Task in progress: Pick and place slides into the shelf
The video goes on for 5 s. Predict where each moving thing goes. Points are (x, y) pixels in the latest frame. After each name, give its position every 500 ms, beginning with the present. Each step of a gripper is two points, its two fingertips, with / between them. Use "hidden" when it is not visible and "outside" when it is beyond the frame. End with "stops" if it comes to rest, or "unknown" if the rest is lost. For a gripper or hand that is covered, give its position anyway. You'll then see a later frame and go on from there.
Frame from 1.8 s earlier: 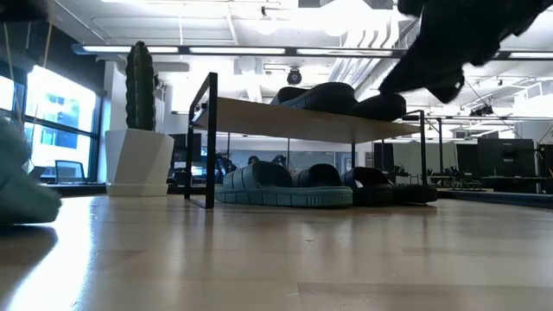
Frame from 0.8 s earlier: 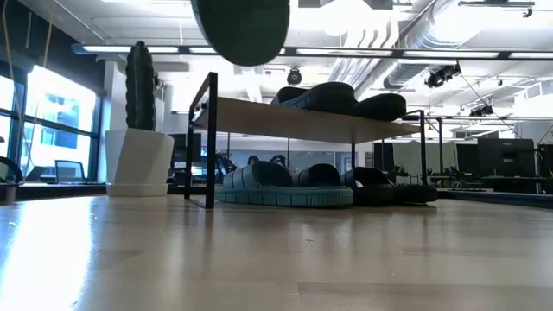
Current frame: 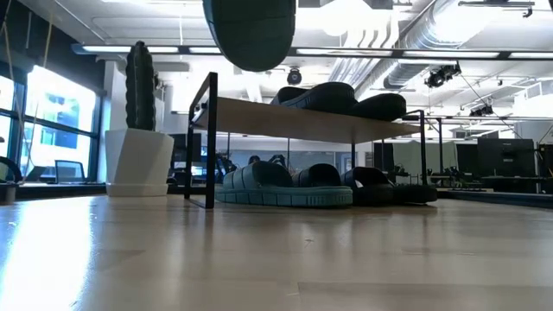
green slide sandal: (250, 17) (248, 17) (251, 17) (254, 17) (257, 17) (255, 17) (254, 17) (274, 22) (308, 29) (368, 14) (495, 5)

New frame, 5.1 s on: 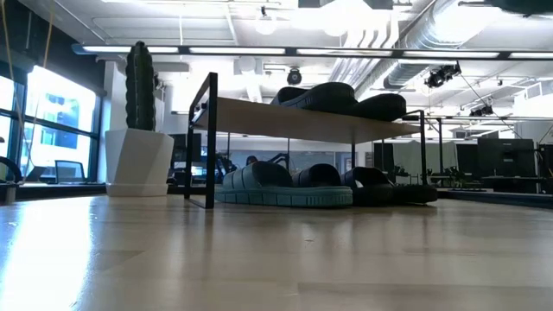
green slide sandal: (523, 3) (497, 62) (369, 71) (289, 87) (284, 126) (277, 141) (277, 169) (281, 189) stops
robot's right gripper: outside outside outside outside (281, 76)/(278, 75) (271, 32)/(264, 36) (324, 121)/(301, 126) (349, 4)/(334, 27) outside (357, 26)/(358, 26) (298, 174)/(298, 174)

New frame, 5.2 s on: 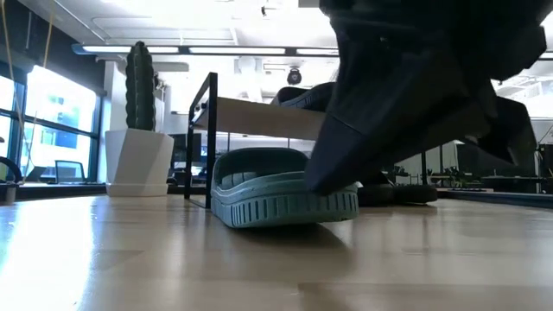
green slide sandal: (281, 188) (280, 193) (281, 192) (274, 191) (257, 188) (245, 187) (234, 186) (223, 185) (218, 184) stops
black slide sandal: (313, 98) (311, 98) (308, 99) (302, 100) (297, 101) hidden hidden hidden (296, 101) stops
robot's right gripper: (311, 188)/(311, 188) (332, 213)/(332, 213) (361, 216)/(361, 216) (358, 214)/(358, 214) (332, 201)/(332, 201) (291, 200)/(291, 200) (272, 196)/(272, 196) (255, 190)/(255, 190) (242, 186)/(242, 186) (243, 188)/(243, 188) (246, 184)/(246, 184)

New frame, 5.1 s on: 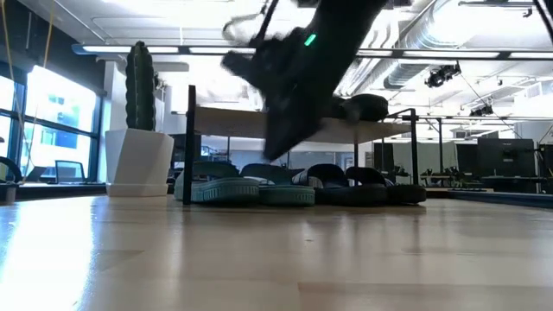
robot's right gripper: (261, 168)/(261, 168) (348, 82)/(348, 82) (408, 140)/(408, 140) (386, 185)/(386, 185) (372, 186)/(372, 186) (359, 176)/(359, 176) (392, 167)/(392, 167) (400, 187)/(400, 187) (382, 194)/(382, 194) (368, 197)/(368, 197) (369, 187)/(369, 187)

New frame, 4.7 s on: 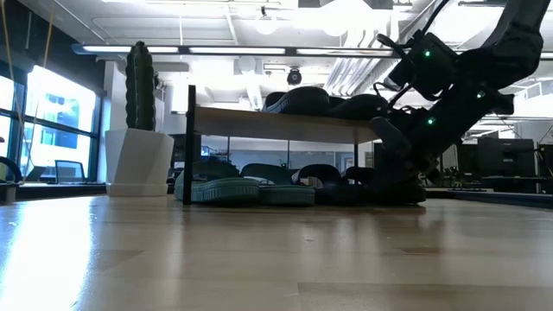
robot's left gripper: outside outside outside outside outside outside outside outside outside outside (123, 34)/(137, 19)
robot's right gripper: (367, 197)/(367, 197) (387, 172)/(387, 172) (414, 177)/(414, 177) (432, 185)/(432, 185) (430, 187)/(430, 187) (425, 184)/(425, 184) (430, 197)/(430, 197) (418, 200)/(418, 200) (418, 203)/(418, 203) (413, 193)/(413, 193) (400, 166)/(400, 166)

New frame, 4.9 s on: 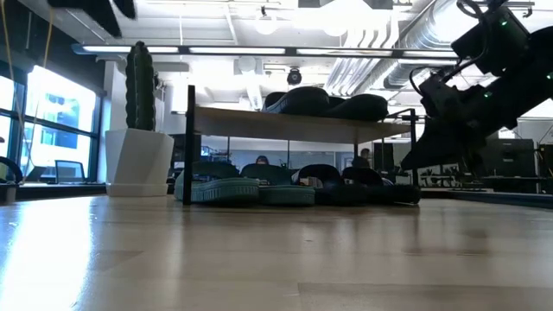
green slide sandal: (217, 184) (217, 184) (217, 184) (217, 184) (217, 184) (217, 184) (217, 184) (217, 184) (217, 184) (224, 184) (230, 185)
green slide sandal: (274, 187) (274, 187) (274, 187) (274, 187) (274, 187) (274, 187) (274, 187) (274, 187) (274, 187) (282, 187) (288, 187)
black slide sandal: (296, 101) (296, 101) (296, 101) (296, 101) (296, 101) (296, 101) (296, 101) (296, 101) (296, 101) (303, 102) (308, 102)
robot's left gripper: (116, 17)/(129, 3) (131, 112)/(149, 100) (156, 149)/(159, 146) (156, 159)/(156, 158) (159, 176)/(159, 176) (171, 177)/(171, 177) (174, 177)/(174, 177) (171, 177)/(171, 177) (172, 181)/(172, 181) (176, 180)/(176, 180) (189, 187)/(189, 187)

